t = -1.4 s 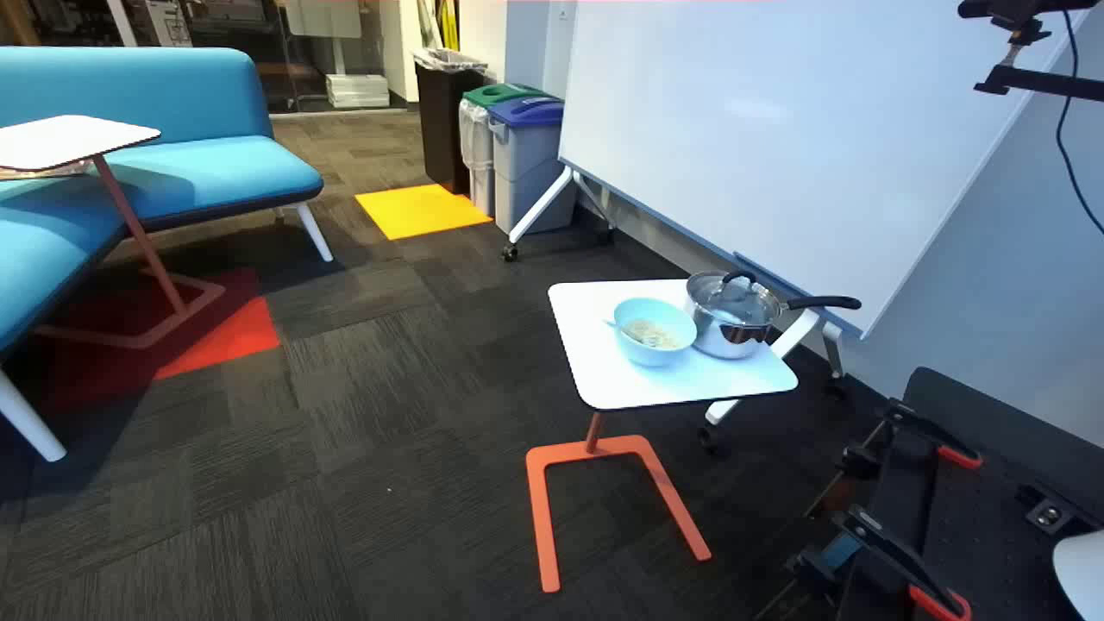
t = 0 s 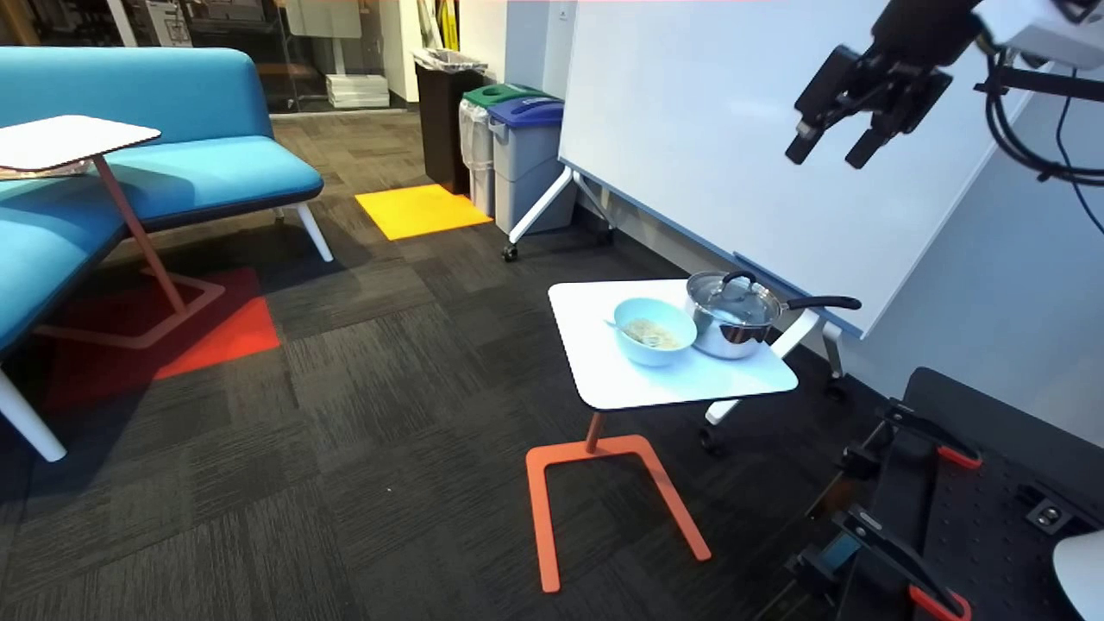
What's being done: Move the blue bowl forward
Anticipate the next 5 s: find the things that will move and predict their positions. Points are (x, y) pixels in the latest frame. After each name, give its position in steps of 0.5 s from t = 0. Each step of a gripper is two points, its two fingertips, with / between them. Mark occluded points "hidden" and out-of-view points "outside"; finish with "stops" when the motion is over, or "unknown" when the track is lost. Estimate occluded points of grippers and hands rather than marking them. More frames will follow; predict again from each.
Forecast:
light blue bowl: (654, 331) (654, 331) (654, 331) (654, 331) (654, 331) (654, 331) (654, 331) (654, 331) (654, 330) (642, 317) (625, 301)
gripper: (846, 165)/(793, 161) (827, 201)/(767, 197) (807, 264)/(742, 250) (743, 355)/(687, 328) (740, 357)/(686, 330) (722, 352)/(676, 322) (723, 362)/(680, 332) (711, 367)/(682, 346) (690, 357)/(684, 353) (678, 345)/(676, 343) (658, 332)/(656, 329)

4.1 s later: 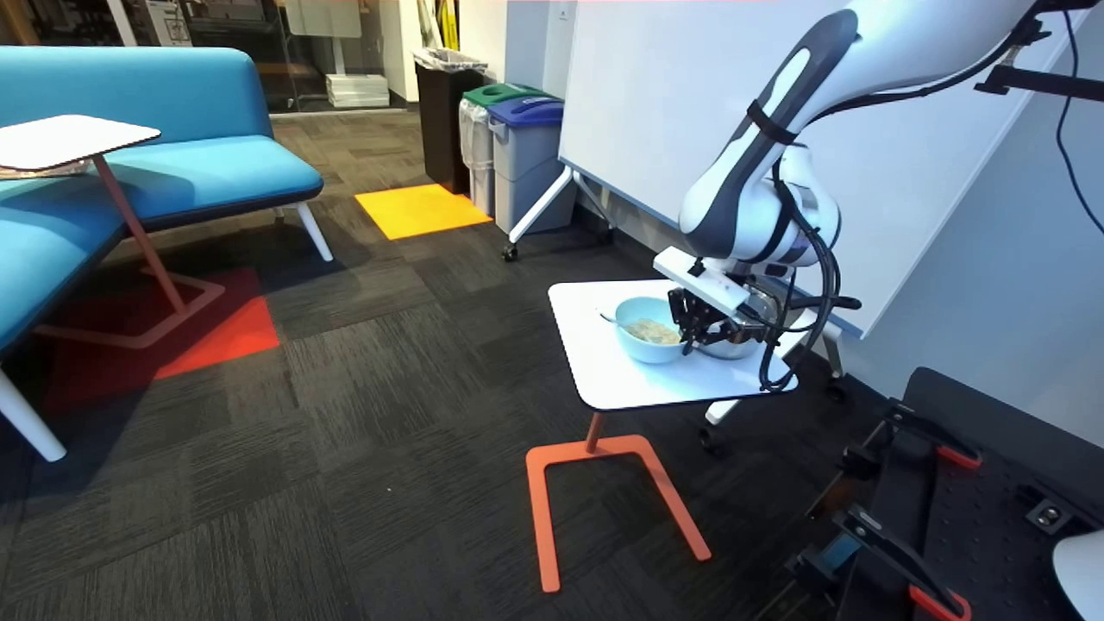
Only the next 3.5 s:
light blue bowl: (654, 330) (637, 313) (621, 297) (605, 281) (596, 283) stops
gripper: (686, 352)/(683, 349) (674, 344)/(672, 342) (652, 324)/(650, 322) (633, 302)/(631, 300) (620, 303)/(618, 301) (618, 304)/(615, 301) (631, 310)/(612, 289) (658, 298)/(623, 270)

